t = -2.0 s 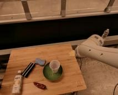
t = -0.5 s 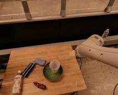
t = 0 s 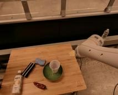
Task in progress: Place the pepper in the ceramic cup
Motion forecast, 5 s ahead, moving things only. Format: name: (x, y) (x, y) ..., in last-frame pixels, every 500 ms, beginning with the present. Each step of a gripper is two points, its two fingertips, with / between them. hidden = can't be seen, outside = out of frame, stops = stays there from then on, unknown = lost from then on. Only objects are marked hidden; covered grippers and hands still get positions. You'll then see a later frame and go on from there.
robot's right gripper: (70, 55)/(84, 53) (62, 56)/(76, 50) (46, 66)/(58, 54) (45, 68)/(56, 55) (36, 74)/(45, 59) (23, 86)/(31, 69) (23, 89)/(30, 72) (26, 91)/(32, 75) (28, 93)/(35, 77) (28, 93)/(34, 78) (28, 94)/(34, 79)

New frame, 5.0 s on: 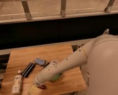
dark red pepper: (40, 86) (40, 86) (40, 86) (40, 86) (40, 86) (40, 86) (40, 86) (39, 87) (38, 86) (39, 79) (40, 72)
robot's right gripper: (28, 94)/(34, 79) (30, 94)/(36, 79) (32, 94)/(39, 79) (35, 93)/(41, 80) (33, 94)/(39, 81) outside/(39, 82) (34, 92)/(38, 85) (37, 90)/(37, 89) (35, 87)/(36, 86) (34, 79)/(35, 78) (40, 74)/(40, 73)

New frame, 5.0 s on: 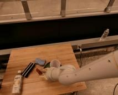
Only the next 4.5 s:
dark red pepper: (40, 72) (46, 68) (49, 67) (50, 65) (51, 62) (52, 59) (49, 57) (49, 57) (51, 61) (54, 66)
robot's right gripper: (40, 74)/(40, 73) (46, 69)/(47, 68) (48, 69)/(49, 68) (49, 65)/(50, 64) (52, 62)/(52, 61) (51, 60)/(52, 60) (49, 59)/(49, 58) (48, 59)/(49, 57) (47, 63)/(53, 54) (49, 64)/(57, 54)

